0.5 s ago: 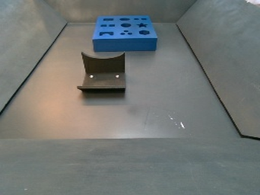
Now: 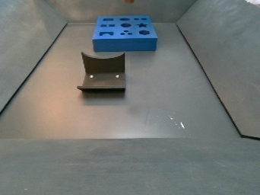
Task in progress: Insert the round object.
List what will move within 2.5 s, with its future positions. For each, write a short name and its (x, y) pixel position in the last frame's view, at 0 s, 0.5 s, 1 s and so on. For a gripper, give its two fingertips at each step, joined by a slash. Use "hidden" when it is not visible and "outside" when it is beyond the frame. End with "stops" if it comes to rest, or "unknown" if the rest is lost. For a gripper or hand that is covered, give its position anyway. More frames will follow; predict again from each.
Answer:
brown cylindrical peg: (130, 0) (127, 5) (126, 10) (127, 14) (127, 17) (127, 20)
robot gripper: outside outside (120, 2)/(133, 2) (121, 7)/(134, 8) (121, 13)/(134, 14) (121, 18)/(133, 18)

